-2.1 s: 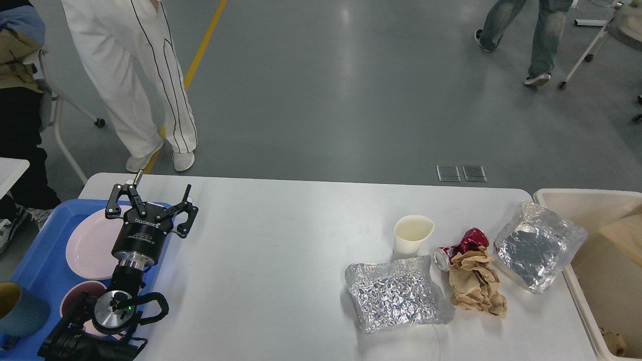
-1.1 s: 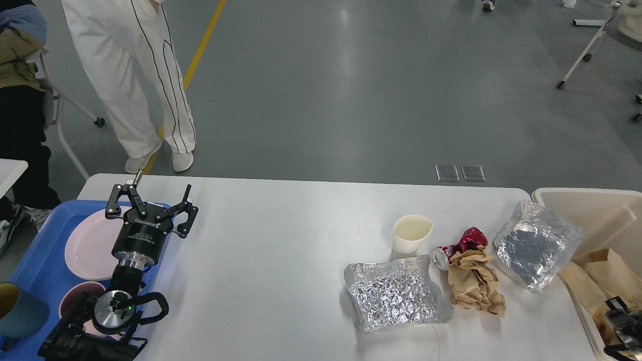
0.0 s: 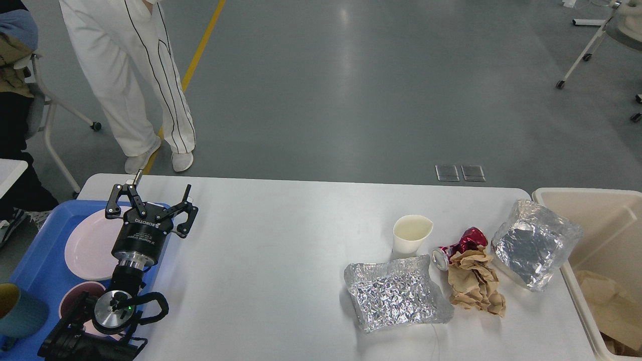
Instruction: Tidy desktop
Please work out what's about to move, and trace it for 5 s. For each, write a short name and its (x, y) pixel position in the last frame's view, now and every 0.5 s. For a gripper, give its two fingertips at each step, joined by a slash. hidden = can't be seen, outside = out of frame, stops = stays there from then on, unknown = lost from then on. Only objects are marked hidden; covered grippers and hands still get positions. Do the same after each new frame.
aluminium foil tray: (535, 244) (537, 245) (535, 244) (534, 246) (533, 247) (534, 247) (535, 246) (535, 245) (538, 247) (539, 248) (541, 227)
robot's right gripper: outside (634, 195)/outside (529, 176)/(589, 180) (500, 216)/(561, 220) (529, 221)/(584, 237) (554, 247)/(592, 278) (544, 243)/(578, 269) (552, 260)/(574, 277) (557, 270)/(557, 270) (556, 274)/(556, 274) (579, 246)/(579, 246)

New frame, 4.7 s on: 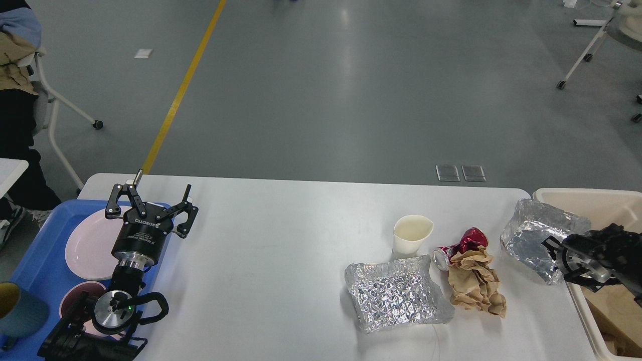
aluminium foil tray: (544, 240) (539, 216) (535, 192) (550, 174) (589, 177) (623, 219) (621, 274) (623, 288) (616, 300) (612, 306) (613, 307)
robot's right gripper: (566, 263)/(566, 263) (586, 233)/(586, 233) (592, 213)/(592, 213) (569, 189)/(569, 189) (632, 195)/(632, 195) outside outside outside outside outside (545, 181)/(594, 196)

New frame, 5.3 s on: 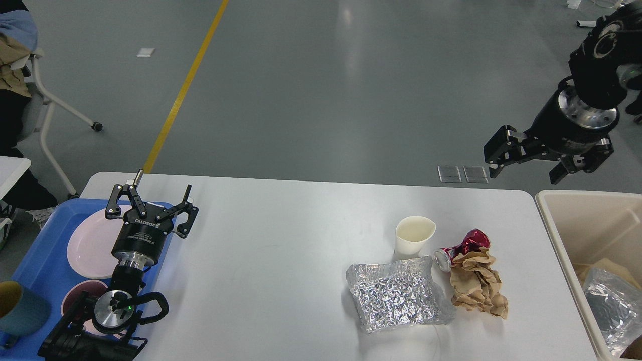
white paper cup: (411, 236) (411, 236) (411, 236) (411, 236) (411, 236) (409, 237) (423, 227) (482, 202) (542, 189) (593, 210) (635, 270)
robot's right gripper: (494, 176)/(551, 180) (480, 217)/(542, 221) (456, 204)/(509, 213) (419, 214)/(458, 231) (413, 229)/(437, 243) (422, 240)/(422, 240) (423, 219)/(423, 219) (501, 200)/(501, 200) (557, 182)/(557, 182) (626, 210)/(626, 210) outside

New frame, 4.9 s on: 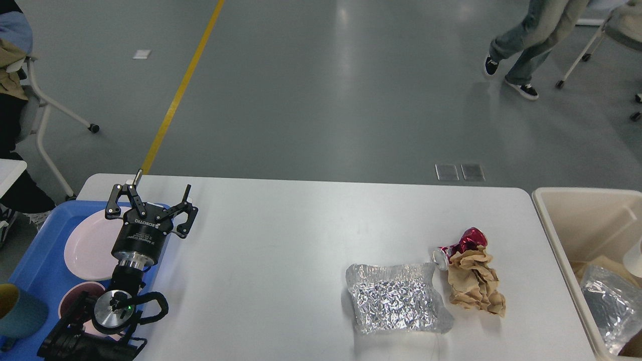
white paper cup: (639, 257) (624, 306) (607, 314) (606, 336) (606, 340) (606, 340) (606, 340) (606, 340) (606, 340) hidden hidden
robot's right gripper: outside outside (622, 294)/outside (628, 274)/outside (523, 197)/(571, 209) (487, 193)/(546, 193) (456, 218)/(516, 219) (378, 252)/(427, 252) (338, 283)/(380, 285) (343, 303)/(376, 302) (358, 306)/(368, 305)

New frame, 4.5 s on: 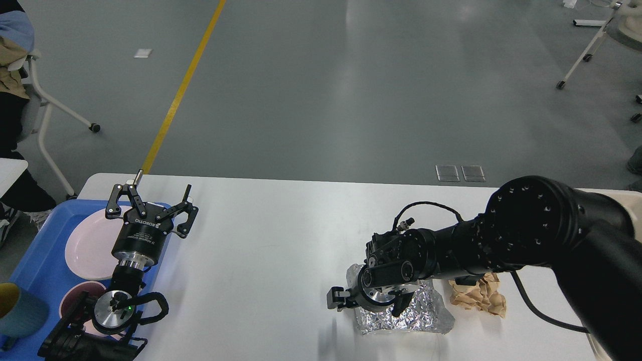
white paper cup: hidden hidden hidden (606, 340) (606, 340) (606, 340) (606, 340) (608, 342) hidden hidden (592, 314)
crinkled foil sheet: (398, 299) (394, 299) (390, 299) (404, 288) (491, 259) (578, 230) (629, 246) (636, 273) (631, 269) (630, 271) hidden
robot's right gripper: (344, 303)/(375, 302) (359, 305)/(367, 305) (357, 307)/(357, 307) (333, 283)/(333, 283) (378, 215)/(378, 215) (517, 191)/(517, 191) (637, 221)/(637, 221) (633, 253)/(633, 253) (594, 255)/(620, 270) (581, 245)/(623, 269) (566, 200)/(609, 221)

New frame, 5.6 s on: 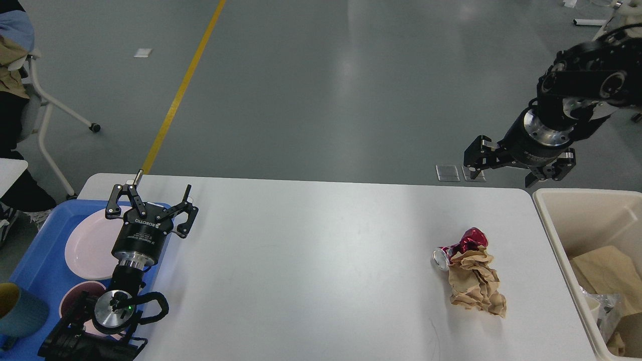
crumpled brown paper: (476, 284) (476, 284) (478, 284) (482, 286) (481, 293) (475, 295) (478, 283) (494, 227) (548, 199) (620, 237) (627, 301)
robot's right gripper: (468, 175)/(520, 180) (477, 204)/(540, 202) (476, 243)/(527, 249) (472, 275)/(516, 282) (476, 288)/(497, 293) (479, 301)/(479, 301) (483, 287)/(483, 287) (494, 233)/(494, 233) (547, 204)/(547, 204) (633, 238)/(633, 238) (637, 301)/(637, 301)

